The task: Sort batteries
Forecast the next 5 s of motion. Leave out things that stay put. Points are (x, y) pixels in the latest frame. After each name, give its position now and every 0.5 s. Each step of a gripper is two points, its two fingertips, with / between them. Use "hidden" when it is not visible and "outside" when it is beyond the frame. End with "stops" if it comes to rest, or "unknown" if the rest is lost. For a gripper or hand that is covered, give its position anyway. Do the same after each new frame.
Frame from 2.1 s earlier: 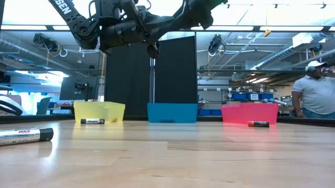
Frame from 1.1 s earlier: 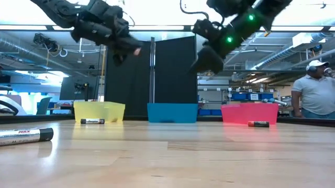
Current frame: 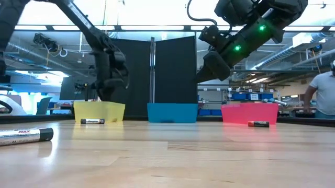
robot's left gripper: (105, 105)/(107, 105) (105, 115)/(106, 116) (104, 120)/(105, 120) (102, 119)/(106, 120) (109, 100)/(113, 100) (134, 85)/(136, 84) (116, 97)/(117, 96) (91, 114)/(94, 114) (101, 110)/(103, 109) (100, 103)/(97, 99) (68, 80)/(67, 68)
robot's right gripper: (192, 83)/(192, 83) (192, 84)/(192, 83) (192, 83)/(192, 83) (193, 85)/(193, 85) (192, 83)/(192, 83) (192, 86)/(192, 86) (193, 87)/(193, 87) (193, 88)/(194, 87) (194, 89)/(194, 89) (202, 93)/(202, 94) (206, 90)/(206, 91)

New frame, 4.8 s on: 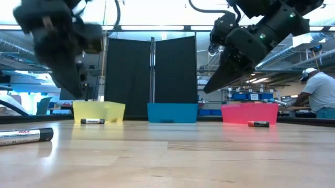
silver AA battery: (22, 136) (22, 136) (25, 136) (27, 135) (80, 126) (158, 103) (197, 54) (205, 24) (209, 30) (217, 48) (225, 65)
robot's left gripper: (79, 97)/(75, 89) (46, 87)/(46, 73) (16, 127)/(9, 125) (23, 138)/(19, 140) (69, 130)/(68, 131) (152, 109)/(152, 108) (206, 52)/(206, 50) (206, 27)/(205, 24) (204, 28)/(204, 26) (200, 43)/(199, 39) (186, 62)/(186, 58)
robot's right gripper: (205, 91)/(205, 92) (210, 90)/(210, 91) (215, 87)/(214, 87) (217, 84)/(216, 85) (220, 82)/(219, 82) (245, 97)/(245, 97) (230, 52)/(230, 54) (206, 7)/(207, 17) (197, 13)/(198, 22) (193, 28)/(194, 30) (212, 53)/(214, 54)

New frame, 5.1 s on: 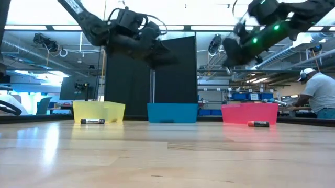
silver AA battery: (93, 121) (93, 121) (93, 121) (93, 121) (93, 121) (93, 121) (96, 122) (120, 111) (155, 65) (183, 37) (198, 37)
robot's left gripper: (181, 61)/(181, 57) (158, 76)/(158, 74) (156, 81)/(156, 81) (117, 98)/(117, 98) (95, 113)/(95, 113) (95, 119)/(96, 120) (94, 124)/(95, 124) (118, 113)/(118, 113) (160, 54)/(160, 53) (186, 38)/(186, 36) (200, 36)/(200, 34)
robot's right gripper: (221, 66)/(223, 66) (235, 109)/(237, 109) (237, 120)/(240, 120) (236, 101)/(244, 100) (230, 86)/(235, 86) (229, 86)/(234, 86) (229, 86)/(234, 86) (221, 88)/(223, 90) (201, 54)/(202, 59) (194, 25)/(193, 33) (194, 23)/(194, 30)

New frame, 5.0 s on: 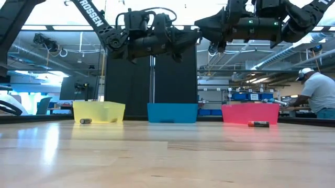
silver AA battery: (198, 37) (201, 35) (195, 31) (228, 70) hidden hidden hidden hidden hidden hidden hidden
red and black battery: (259, 124) (259, 124) (259, 124) (259, 124) (259, 124) (259, 124) (259, 124) (259, 124) (259, 124) (259, 124) (237, 111)
robot's left gripper: (200, 36)/(200, 34) (201, 33)/(201, 32) (200, 48)/(199, 43) (193, 57)/(193, 54) (175, 64)/(175, 63) (161, 61)/(162, 60) (161, 62)/(161, 61) (160, 63)/(161, 62) (160, 64)/(161, 63) (160, 64)/(161, 63) (162, 59)/(163, 56)
robot's right gripper: (194, 23)/(194, 30) (194, 25)/(194, 28) (190, 19)/(190, 21) (218, 63)/(220, 64) (237, 107)/(239, 107) (242, 119)/(244, 119) (239, 104)/(246, 104) (239, 89)/(239, 89) (256, 115)/(258, 114) (262, 128)/(263, 127) (240, 114)/(241, 114)

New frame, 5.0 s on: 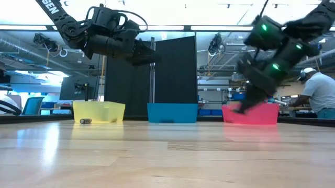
robot's left gripper: (162, 59)/(163, 56) (163, 51)/(164, 48) (163, 52)/(164, 49) (163, 52)/(164, 49) (163, 52)/(164, 49) (163, 55)/(164, 52) (155, 63)/(156, 62) (113, 100)/(114, 100) (93, 107)/(99, 107) (77, 117)/(88, 117) (78, 117)/(89, 117)
robot's right gripper: (240, 114)/(241, 114) (192, 83)/(193, 84) (180, 103)/(182, 103) (180, 118)/(182, 118) (179, 117)/(183, 117) (172, 96)/(173, 96) (178, 86)/(178, 86) (185, 82)/(185, 82) stops

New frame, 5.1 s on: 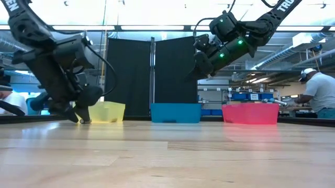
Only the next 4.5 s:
copper-top black battery: (86, 121) (85, 121) (101, 101) (114, 84) hidden hidden hidden hidden hidden hidden
robot's left gripper: (78, 120)/(89, 120) (79, 123)/(83, 123) (104, 106)/(106, 106) (108, 85)/(110, 85) (104, 104)/(106, 104) (103, 112)/(105, 112) (101, 118)/(102, 119) (98, 118)/(101, 119) (103, 111)/(106, 112) (106, 96)/(110, 97)

